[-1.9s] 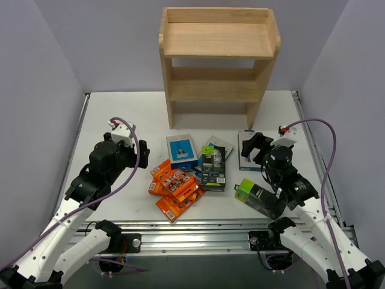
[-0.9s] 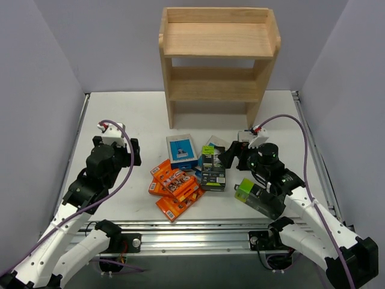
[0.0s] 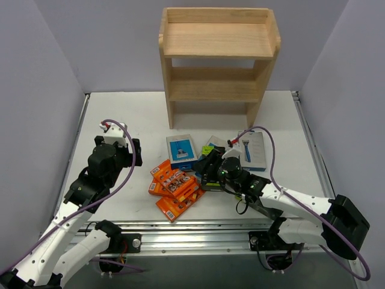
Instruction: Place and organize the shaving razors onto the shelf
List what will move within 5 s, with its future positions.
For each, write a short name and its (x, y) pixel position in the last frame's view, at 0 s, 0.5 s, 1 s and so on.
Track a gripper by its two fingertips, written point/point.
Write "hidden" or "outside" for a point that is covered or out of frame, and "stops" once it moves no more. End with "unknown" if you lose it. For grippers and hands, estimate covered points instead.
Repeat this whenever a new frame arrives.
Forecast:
blue razor box: (182, 152) (182, 152) (182, 152) (182, 152) (180, 149) (183, 143) (184, 140) (177, 126) (197, 73) (228, 48) (243, 37)
robot's right gripper: (194, 164)/(203, 168) (184, 171)/(190, 174) (183, 169)/(188, 172) (184, 166)/(189, 169) (186, 162)/(187, 162) (186, 141)/(187, 141) (186, 144)/(187, 143) (183, 130)/(184, 129) (204, 80)/(205, 80) (240, 41)/(241, 42) (249, 51)/(249, 52)

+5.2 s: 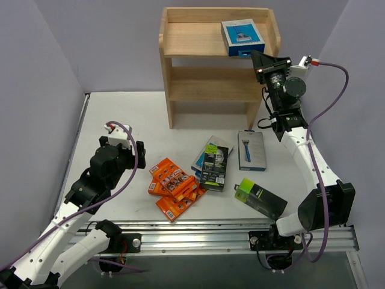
blue razor box: (242, 37) (252, 38) (254, 36) stops
black razor box with green label: (214, 168) (214, 168) (214, 168) (214, 168) (214, 168) (214, 168) (214, 168) (214, 168) (214, 168) (214, 168) (200, 169)
orange razor pack: (173, 179) (173, 179) (173, 179) (173, 179) (173, 179) (173, 179) (173, 179) (173, 179) (173, 179) (173, 179) (163, 179)
orange razor pack: (172, 186) (172, 186) (172, 186) (172, 186) (172, 186) (172, 186) (172, 186) (172, 186) (172, 186) (172, 186) (163, 187)
robot's right gripper: (254, 51)/(254, 52) (259, 56)/(259, 58) (261, 55)/(261, 56) (265, 53)/(265, 55) (265, 50)/(265, 52) (265, 48)/(264, 53) (265, 43)/(265, 53) (268, 50)/(268, 63) (262, 102)/(267, 113) (232, 155)/(243, 163) (188, 165)/(201, 167)

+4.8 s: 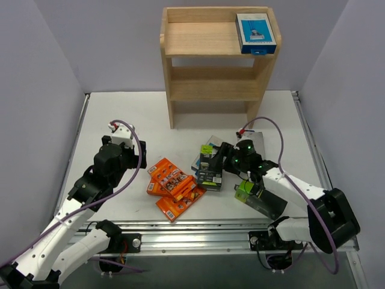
blue razor box: (212, 157) (212, 157) (212, 157) (212, 157) (212, 157) (212, 157) (212, 157) (213, 157) (213, 157) (208, 165) (204, 174)
black razor box with green label: (211, 168) (185, 170) (162, 171) stops
orange razor pack: (171, 179) (150, 180) (131, 181) stops
orange razor pack: (170, 186) (152, 188) (135, 189) stops
robot's right gripper: (209, 163)/(222, 167) (157, 162)/(170, 162) (171, 157)/(185, 158) (199, 176)/(206, 180) (201, 177)/(206, 182) (204, 178)/(208, 183) (201, 175)/(205, 181) (204, 178)/(205, 179) (206, 168)/(207, 169) (204, 162)/(205, 163) (207, 173)/(208, 174)

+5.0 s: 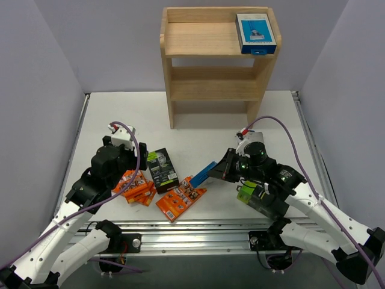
blue razor box: (204, 174) (215, 170) (219, 168) (215, 173) (214, 176) (214, 176) (214, 176) (213, 175) (210, 173) (215, 158) (213, 128)
robot's left gripper: (125, 147)/(147, 151) (125, 147)/(147, 151) (125, 147)/(147, 151) (125, 146)/(146, 151) (126, 147)/(147, 151) (127, 147)/(148, 152) (129, 147)/(150, 153) (131, 148)/(152, 154) stops
robot's right gripper: (208, 172)/(209, 173) (216, 166)/(218, 167) (226, 164)/(227, 165) (230, 170)/(232, 171) (235, 185)/(239, 188) (228, 194)/(235, 198) (224, 194)/(230, 198) (226, 192)/(231, 196) (226, 188)/(227, 189) (219, 152)/(220, 153) (220, 124)/(221, 125)

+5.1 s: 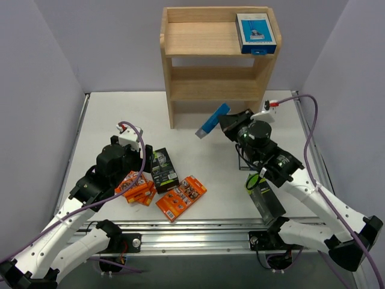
blue razor box: (213, 121) (215, 60) (218, 48) (218, 36) (207, 24) (220, 28) (216, 38) (212, 49) (209, 52) (208, 51) (213, 49)
robot's left gripper: (133, 148)/(154, 154) (132, 148)/(153, 154) (133, 148)/(154, 155) (135, 149)/(156, 156) (138, 150)/(159, 157) (139, 150)/(159, 158) (139, 151)/(159, 158) (139, 151)/(159, 158) (140, 151)/(160, 159) stops
robot's right gripper: (219, 115)/(220, 116) (221, 54)/(222, 55) (220, 37)/(221, 39) (224, 17)/(224, 19) (217, 5)/(217, 7) (230, 10)/(229, 12) (243, 32)/(243, 33) (233, 61)/(233, 63) (223, 70)/(224, 72) (220, 71)/(220, 73) (225, 67)/(225, 68)

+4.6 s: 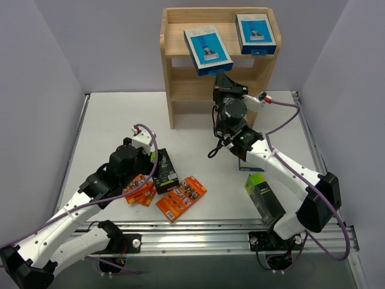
blue razor box: (208, 51) (215, 49) (213, 50) (217, 49) (223, 44) (224, 41) (224, 38) (224, 34) stops
robot's right gripper: (220, 70)/(220, 72) (226, 65)/(226, 67) (215, 70)/(215, 71) (220, 69)/(220, 70) (227, 62)/(227, 64) (231, 54)/(230, 56) (229, 51)/(229, 53) (228, 51)/(228, 53) (230, 48)/(229, 52) (230, 44)/(229, 54) (232, 42)/(232, 57)

